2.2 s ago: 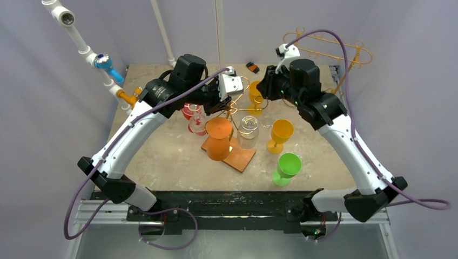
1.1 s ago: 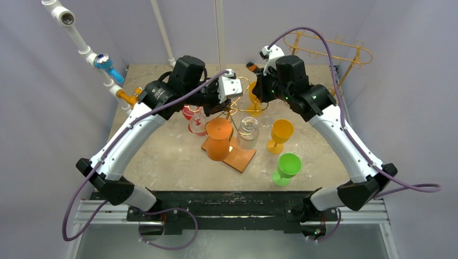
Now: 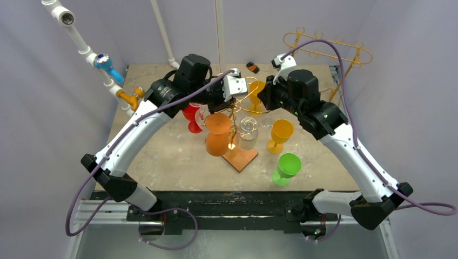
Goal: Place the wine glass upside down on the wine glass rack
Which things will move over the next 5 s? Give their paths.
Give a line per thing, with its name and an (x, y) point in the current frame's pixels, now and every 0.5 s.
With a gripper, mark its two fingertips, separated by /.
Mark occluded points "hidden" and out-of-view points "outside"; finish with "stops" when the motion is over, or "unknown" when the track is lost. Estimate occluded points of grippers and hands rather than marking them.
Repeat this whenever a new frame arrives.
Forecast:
yellow wine glass: (280, 135) (280, 135) (280, 135) (280, 135) (280, 135) (280, 135) (280, 135) (280, 135) (280, 135) (280, 134) (290, 128)
gold spiral rack with wooden base: (232, 127) (234, 124) (237, 121) (242, 116) (246, 113) stops
orange wine glass: (218, 134) (216, 129) (215, 124) (222, 123) (227, 121) stops
clear wine glass: (248, 133) (244, 132) (243, 130) (252, 124) (257, 119) stops
clear wine glass: (203, 115) hidden hidden (209, 102) (212, 102) stops
robot's left gripper: (233, 100)/(234, 104) (235, 98)/(236, 102) (238, 93)/(239, 97) (238, 90)/(239, 94) (232, 85)/(233, 89) (232, 76)/(235, 88) (233, 62)/(239, 78) (229, 62)/(239, 86) stops
robot's right gripper: (258, 96)/(259, 96) (260, 98)/(261, 98) (262, 100)/(263, 100) (278, 108)/(279, 108) (268, 145)/(269, 145) (267, 130)/(268, 130) (262, 147)/(263, 147) (267, 149)/(270, 150) (282, 129)/(296, 132) (290, 126)/(295, 127) (305, 123)/(306, 123)

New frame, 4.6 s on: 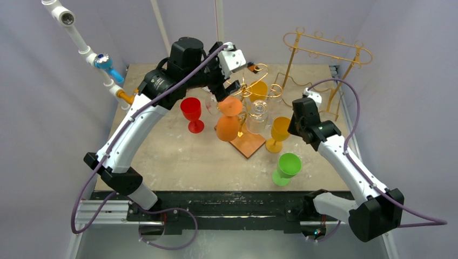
green wine glass: (287, 169) (287, 169) (287, 169) (287, 169) (287, 169) (287, 169) (287, 169) (287, 169) (293, 172) (296, 177) (298, 177)
yellow wine glass: (280, 133) (292, 128) (296, 129) (296, 129) (297, 129) (301, 125) (303, 123) (305, 129) (304, 130) (303, 125) (304, 129)
robot's left gripper: (228, 65)/(238, 88) (228, 65)/(238, 88) (228, 65)/(237, 88) (228, 65)/(237, 88) (234, 68)/(243, 89) (237, 69)/(245, 89) (239, 72)/(246, 90) stops
robot's right gripper: (293, 127)/(295, 127) (309, 121)/(309, 121) (308, 107)/(316, 110) (284, 124)/(285, 124) (274, 131)/(275, 131) (273, 130)/(274, 130) (266, 131)/(267, 131) (272, 133)/(272, 133) (269, 138)/(270, 138) (269, 138)/(269, 139) (264, 137)/(265, 137)

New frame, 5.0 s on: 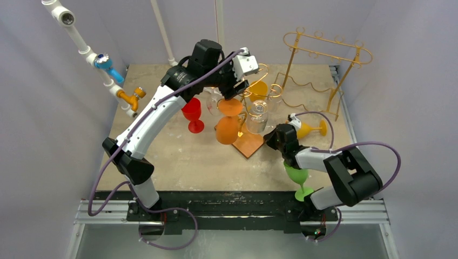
green wine glass: (298, 177) (297, 179) (294, 180) (285, 178) (275, 173) (280, 172) (291, 170) (297, 169) stops
gold spiral rack with wooden base: (246, 112) (240, 115) (236, 116) (233, 117) (233, 117) (233, 117) (233, 117) (233, 117) (231, 118) stops
orange wine glass: (228, 122) (218, 118) (212, 116) (209, 115) (209, 115) (209, 115) (209, 115) (209, 115) (205, 114) stops
clear wine glass: (258, 117) (245, 120) (238, 122) (235, 123) (235, 123) (235, 123) (235, 123) (235, 123) (229, 124) (225, 125) (225, 125)
clear wine glass: (215, 102) (212, 94) (211, 90) (210, 88) (210, 88) (210, 88) (210, 88) (210, 88) hidden hidden hidden
robot's left gripper: (239, 75)/(244, 91) (239, 78)/(243, 90) (239, 82)/(242, 90) (238, 83)/(240, 91) (237, 83)/(239, 91) (237, 83)/(239, 91) (237, 84)/(239, 91) (237, 84)/(239, 91) (238, 85)/(239, 92) (237, 87)/(238, 93) (234, 80)/(238, 96)
robot's right gripper: (264, 137)/(264, 137) (258, 142)/(258, 142) (253, 146)/(254, 147) (253, 141)/(254, 141) (272, 114)/(275, 116) (259, 154)/(261, 154) (260, 170)/(260, 170) (255, 148)/(255, 148) (251, 151)/(251, 151) (251, 150)/(252, 150) (270, 97)/(279, 100)

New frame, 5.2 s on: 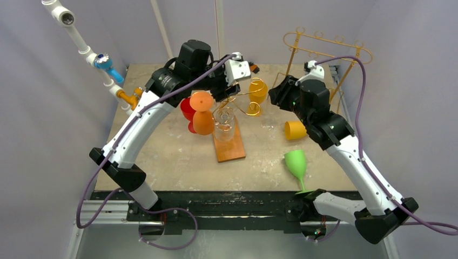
orange wine glass: (203, 114) (203, 114) (203, 114) (203, 113) (203, 113) (204, 112) (206, 109) (205, 110) (206, 107) stops
robot's left gripper: (234, 77)/(238, 92) (231, 82)/(232, 92) (229, 89)/(231, 96) (229, 89)/(230, 95) (229, 90)/(230, 95) (232, 89)/(233, 94) (232, 86)/(232, 89) (230, 83)/(231, 88) (228, 71)/(233, 85) (183, 33)/(203, 56) (169, 77)/(187, 92)
robot's right gripper: (271, 90)/(280, 93) (260, 80)/(273, 82) (261, 77)/(270, 79) (259, 77)/(263, 79) (260, 81)/(260, 81) (266, 84)/(266, 85) (272, 88)/(273, 89) (271, 88)/(272, 88) (269, 86)/(274, 88) (270, 84)/(285, 89) (279, 80)/(298, 85)

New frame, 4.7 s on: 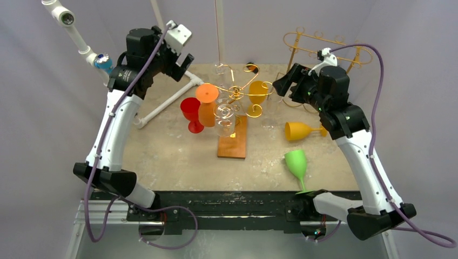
red wine glass: (192, 114) (192, 114) (191, 112) (187, 100) (174, 51) (164, 33) (165, 39) (166, 46) (175, 53) (230, 52) (273, 96)
robot's left gripper: (164, 48)/(185, 66) (173, 82)/(189, 97) (182, 99)/(188, 105) (185, 94)/(185, 94) (159, 37)/(160, 38) (145, 26)/(146, 27) (153, 48)/(155, 49) (151, 58)/(153, 58) (150, 59)/(152, 59) (155, 50)/(179, 74) (164, 48)/(185, 76)
robot's right gripper: (275, 83)/(292, 88) (278, 83)/(300, 88) (281, 80)/(301, 85) (284, 76)/(302, 81) (273, 64)/(293, 70) (227, 62)/(239, 64) (185, 64)/(190, 61) (169, 64)/(164, 62) (162, 69)/(156, 67) (221, 65)/(225, 58) (260, 115)/(276, 108)

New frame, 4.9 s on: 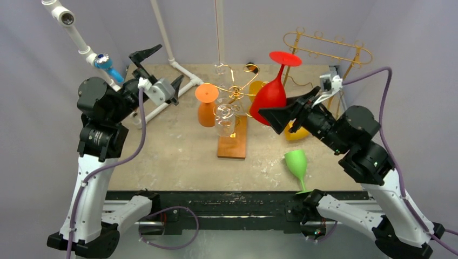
red wine glass: (273, 94) (274, 115) (266, 119) (261, 116) (257, 118) (256, 120) (257, 121) (258, 122) (257, 122) stops
robot's left gripper: (161, 45)/(183, 74) (168, 56)/(188, 82) (168, 57)/(188, 82) (168, 57)/(188, 82) (167, 57)/(188, 82) (167, 57)/(188, 81) stops
robot's right gripper: (260, 107)/(274, 99) (265, 129)/(282, 124) (258, 130)/(275, 124) (253, 129)/(269, 121) (250, 133)/(265, 123) (250, 137)/(264, 125) (249, 139)/(262, 127) (249, 139)/(263, 129) (248, 136)/(262, 127) (247, 135)/(260, 123) (247, 138)/(260, 126)

